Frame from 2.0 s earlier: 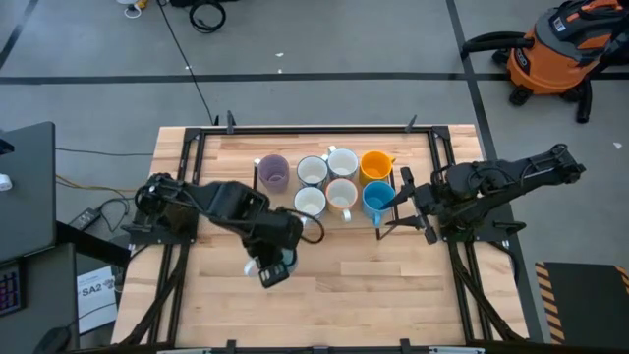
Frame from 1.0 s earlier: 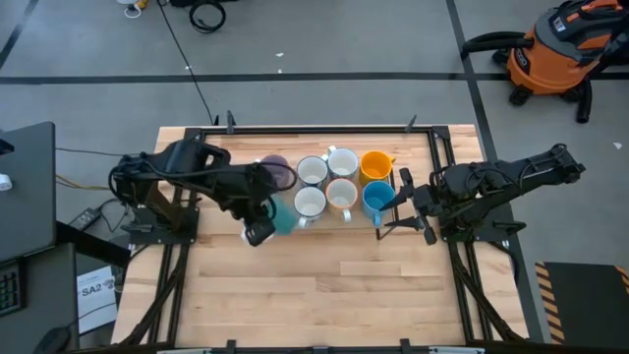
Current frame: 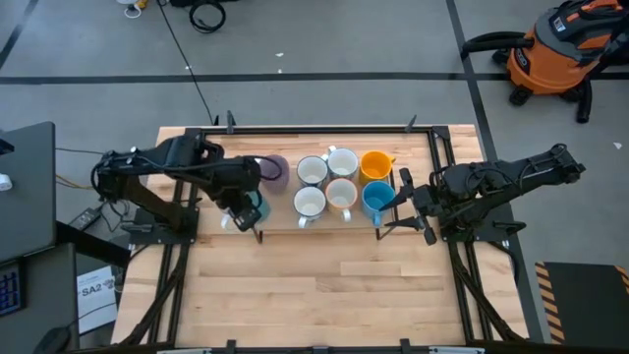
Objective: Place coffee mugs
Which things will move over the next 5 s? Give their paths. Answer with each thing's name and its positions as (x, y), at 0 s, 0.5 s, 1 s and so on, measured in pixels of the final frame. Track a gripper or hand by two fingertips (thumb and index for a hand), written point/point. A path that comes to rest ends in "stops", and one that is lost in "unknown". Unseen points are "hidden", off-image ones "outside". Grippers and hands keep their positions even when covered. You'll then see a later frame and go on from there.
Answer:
large white mug: (247, 206) (250, 206) (259, 206) (263, 205) (267, 205) stops
robot's left gripper: (249, 212)/(250, 213) (253, 210)/(254, 211) (264, 209)/(265, 210) (270, 211)/(271, 212) (276, 209)/(277, 210) (277, 209)/(278, 210) (276, 209)/(280, 212) (274, 212)/(280, 217) (280, 212)/(286, 217) (281, 202)/(287, 207) (262, 167)/(264, 175)

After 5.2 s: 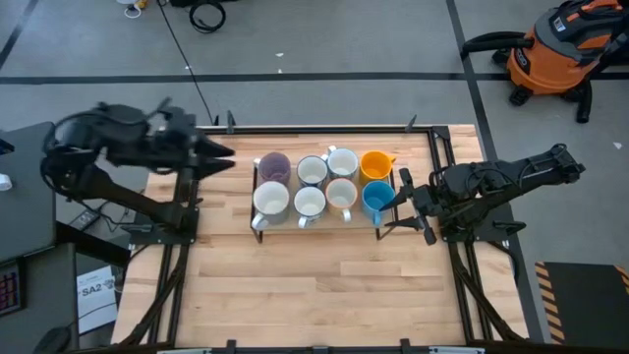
robot's left gripper: (238, 155)/(239, 164) (188, 144)/(185, 154) (146, 136)/(142, 146) (169, 153)/(167, 164) (193, 181)/(190, 192) (204, 192)/(202, 202) (224, 198)/(222, 208) (236, 193)/(236, 202) (240, 183)/(242, 191) (241, 184)/(243, 192) (243, 188)/(244, 196)
robot's right gripper: (384, 226)/(379, 212) (384, 226)/(379, 211) (384, 226)/(379, 211) (384, 226)/(379, 211) (384, 225)/(379, 211) (384, 225)/(379, 211) (385, 223)/(380, 209) (421, 214)/(413, 200) (450, 205)/(442, 191) (456, 207)/(449, 193) (434, 219)/(426, 205)

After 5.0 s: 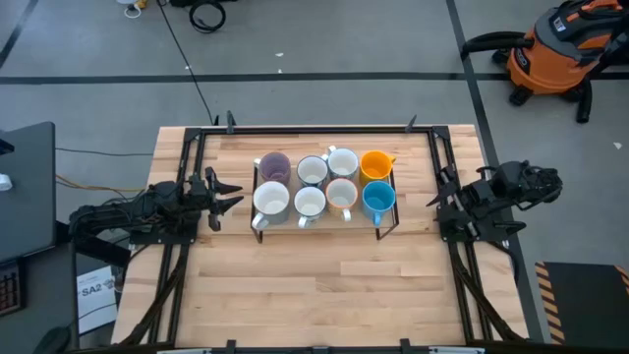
robot's right gripper: (434, 219)/(426, 205) (421, 221)/(416, 207) (404, 201)/(404, 188) (398, 198)/(399, 185) (392, 201)/(393, 189) stops

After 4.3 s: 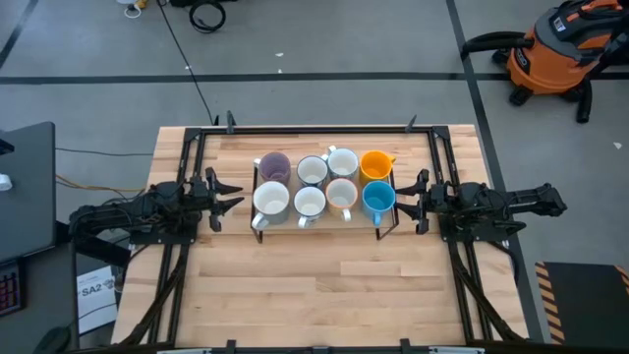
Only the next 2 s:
human hand: outside outside (28, 331)/(43, 320) (37, 334)/(52, 327) (38, 340)/(52, 334)

